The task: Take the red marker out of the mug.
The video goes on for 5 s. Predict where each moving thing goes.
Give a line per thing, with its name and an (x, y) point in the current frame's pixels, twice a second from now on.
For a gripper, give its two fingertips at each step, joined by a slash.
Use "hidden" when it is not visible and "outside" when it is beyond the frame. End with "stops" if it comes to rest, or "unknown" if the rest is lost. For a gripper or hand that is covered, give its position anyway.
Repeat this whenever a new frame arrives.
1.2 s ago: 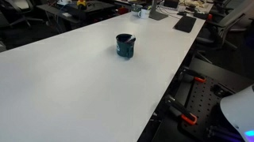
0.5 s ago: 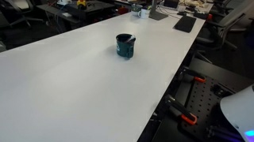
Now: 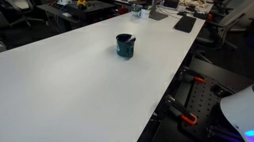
gripper: outside outside outside outside/(132, 0) (127, 7)/(126, 12) (126, 16)/(126, 20) (125, 21)/(124, 25) (127, 26)/(127, 29) (129, 30)/(129, 32) (131, 33)/(131, 36) (132, 34)/(132, 37)

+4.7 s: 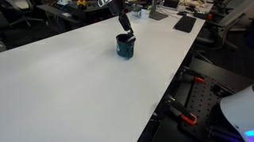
white marker with red cap: (127, 42) (127, 42) (127, 42) (128, 42) (129, 34) (123, 0) (98, 2) (86, 17) (84, 24) (92, 32) (98, 40)
gripper: (132, 34)/(132, 37) (132, 35)/(133, 37) (134, 37)/(134, 38) (134, 38)/(135, 39) (138, 27)/(138, 27) outside outside (92, 11)/(92, 12) (92, 19)/(91, 21) (101, 31)/(101, 32) (103, 31)/(102, 33)

